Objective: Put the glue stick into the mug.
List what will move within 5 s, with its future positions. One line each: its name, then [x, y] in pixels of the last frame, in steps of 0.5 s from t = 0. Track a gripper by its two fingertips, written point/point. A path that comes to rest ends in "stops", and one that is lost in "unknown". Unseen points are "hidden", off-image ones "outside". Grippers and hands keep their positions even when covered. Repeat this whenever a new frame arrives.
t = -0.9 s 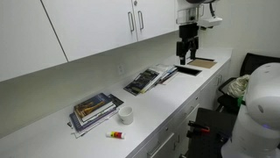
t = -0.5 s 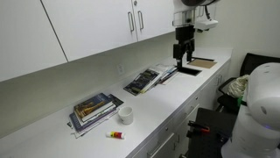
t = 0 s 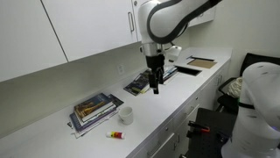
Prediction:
red and yellow glue stick: [115, 135] [115, 135] [115, 135] [115, 135] [115, 136] [119, 134] [133, 129] [146, 124] [153, 116] [146, 104] [139, 97]
gripper: [160, 84]/[156, 93] [142, 104]/[140, 114] [131, 119]/[129, 130] [127, 124]/[124, 135] [124, 133]/[121, 141] [124, 135]/[122, 140] [139, 129]/[138, 133] [158, 120]/[158, 124] [158, 109]/[160, 112] [148, 96]/[151, 97] [135, 89]/[139, 90]

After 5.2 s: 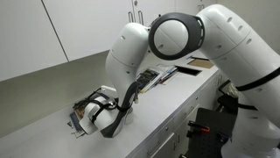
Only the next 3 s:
red and yellow glue stick: [136, 95] [136, 95] hidden hidden hidden hidden [126, 114]
gripper: [134, 88]/[138, 89] [134, 89]/[138, 89] [124, 92]/[128, 92] [121, 99]/[125, 100] [121, 102]/[127, 102] [113, 98]/[124, 99] [112, 94]/[123, 95]

